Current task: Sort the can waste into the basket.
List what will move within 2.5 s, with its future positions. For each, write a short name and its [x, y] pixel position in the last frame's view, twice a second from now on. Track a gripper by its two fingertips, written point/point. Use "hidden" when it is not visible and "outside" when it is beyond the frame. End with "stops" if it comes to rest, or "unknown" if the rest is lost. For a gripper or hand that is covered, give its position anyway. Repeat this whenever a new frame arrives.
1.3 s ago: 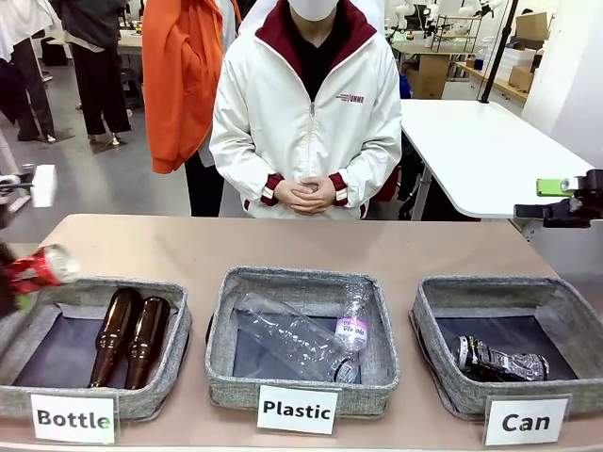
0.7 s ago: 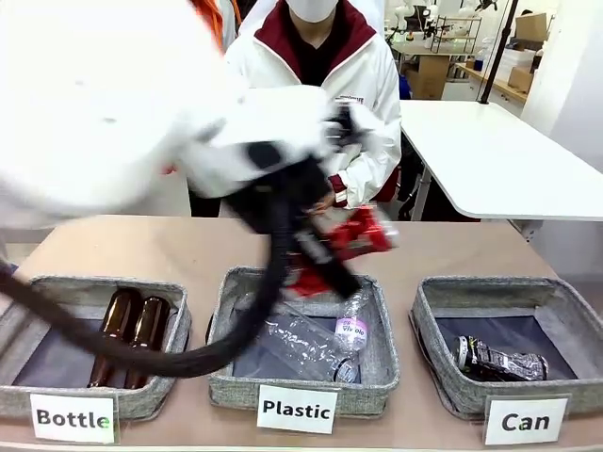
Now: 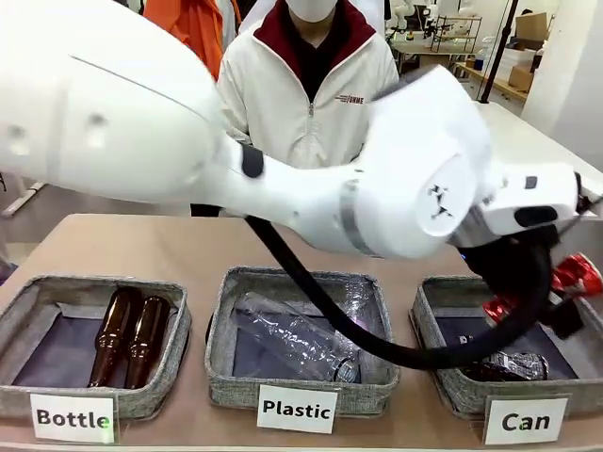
crushed red can: [544, 292] [545, 296] [545, 296] [514, 358] [508, 371] [508, 371]
crushed black can: [501, 362] [501, 362] [501, 362] [500, 342] stops
robot's left gripper: [552, 327]/[552, 326] [556, 331]/[544, 321] [558, 332]/[538, 315] [553, 322]/[514, 289] [527, 300]/[488, 265] [381, 216]/[347, 222]

